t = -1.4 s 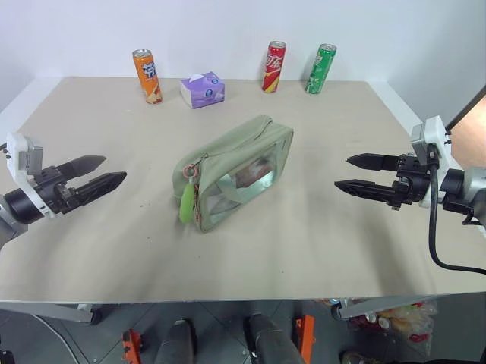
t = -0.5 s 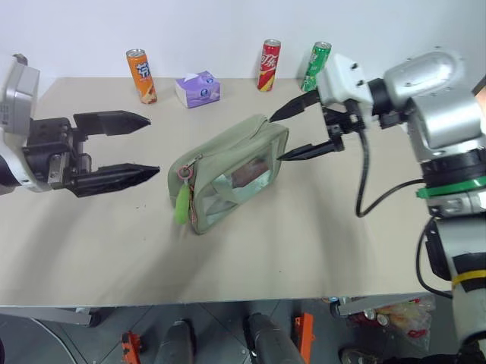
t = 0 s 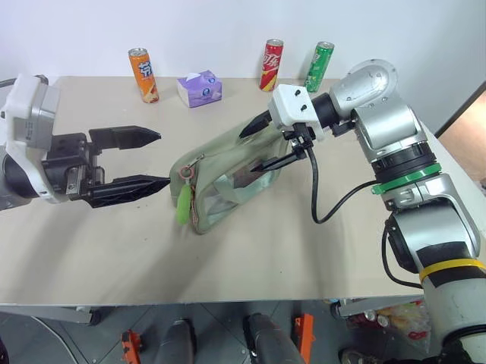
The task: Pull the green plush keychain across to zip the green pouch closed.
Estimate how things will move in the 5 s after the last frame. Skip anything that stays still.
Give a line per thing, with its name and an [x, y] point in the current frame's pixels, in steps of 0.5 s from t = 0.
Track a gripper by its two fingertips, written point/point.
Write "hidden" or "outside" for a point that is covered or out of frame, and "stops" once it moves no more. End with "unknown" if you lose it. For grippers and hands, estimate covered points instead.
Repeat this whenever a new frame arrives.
green zip pouch: [232, 173] [242, 167] [252, 160] [257, 161] [245, 172] [245, 176] stops
green plush ring keychain: [186, 203] [183, 180] [180, 156] [186, 144] [175, 151] [172, 155] stops
left gripper: [161, 136]/[171, 180] [163, 136]/[174, 178] [164, 136]/[177, 177] [168, 135]/[181, 176] [168, 133]/[182, 173] [167, 130]/[182, 169] [157, 154]/[171, 187] [147, 162]/[161, 194] [139, 148]/[155, 179] [112, 161]/[132, 176] [122, 161]/[141, 171]
right gripper: [239, 136]/[251, 171] [248, 132]/[253, 157] [256, 127]/[255, 144] [260, 127]/[256, 142] [243, 148]/[239, 163] [240, 134]/[243, 155] [297, 146]/[300, 171] [309, 156]/[309, 182] [310, 164]/[307, 176] [309, 166]/[305, 174] [309, 167]/[304, 176]

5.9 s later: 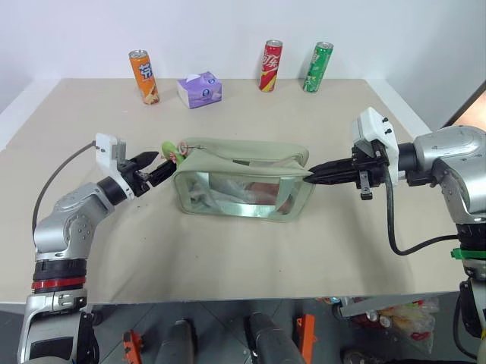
green zip pouch: [244, 179] [242, 177] [241, 176] [242, 178] [244, 176] [244, 176] [243, 178] [240, 179] [236, 180] stops
green plush ring keychain: [174, 155] [172, 135] [177, 99] [220, 131] [257, 134] [272, 122] [289, 129] [271, 123] [263, 133] [268, 149] [265, 151]
left gripper: [159, 153]/[176, 161] [164, 134]/[173, 139] [171, 95]/[175, 100] [220, 121]/[221, 127] [260, 119]/[259, 124] [275, 104]/[274, 109] [294, 109]/[293, 114] [272, 100]/[273, 115] [233, 99]/[241, 125] [202, 127]/[210, 155] [168, 161]/[176, 184]
right gripper: [308, 171]/[303, 179] [306, 170]/[301, 179] [305, 170]/[300, 178] [304, 172]/[299, 180] [304, 172]/[299, 180] [303, 172]/[298, 180] [303, 173]/[297, 181] [302, 172]/[296, 180] [301, 171]/[295, 180] stops

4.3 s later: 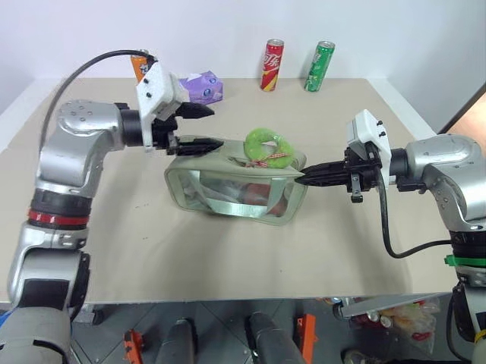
green plush ring keychain: [269, 149] [266, 150] [264, 152] [263, 154] [262, 153] [261, 146] [263, 149] [266, 149] [268, 148] [277, 143] [315, 122]
left gripper: [215, 113]/[224, 143] [182, 147]/[190, 172] [158, 174]/[166, 196] [165, 176]/[171, 189] [170, 177]/[174, 182] [172, 174]/[177, 178] [175, 173]/[180, 177] stops
right gripper: [300, 171]/[295, 180] [298, 172]/[293, 181] [296, 173]/[292, 181] [297, 174]/[292, 182] [297, 170]/[292, 179] [303, 135]/[299, 150] [318, 69]/[313, 94] [266, 127]/[260, 149] [269, 131]/[262, 148] [276, 130]/[271, 138] [318, 109]/[311, 116]

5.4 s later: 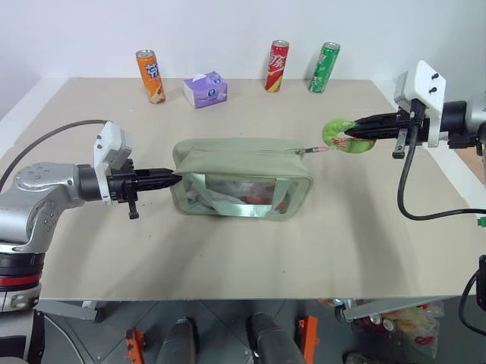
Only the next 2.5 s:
green plush ring keychain: [349, 136] [339, 187] [333, 188] [329, 188] [316, 194] [308, 197]
right gripper: [352, 124]/[344, 133] [341, 178]/[339, 184] [332, 177]/[328, 184] [327, 174]/[322, 183] [328, 154]/[321, 178] [330, 137]/[322, 170]

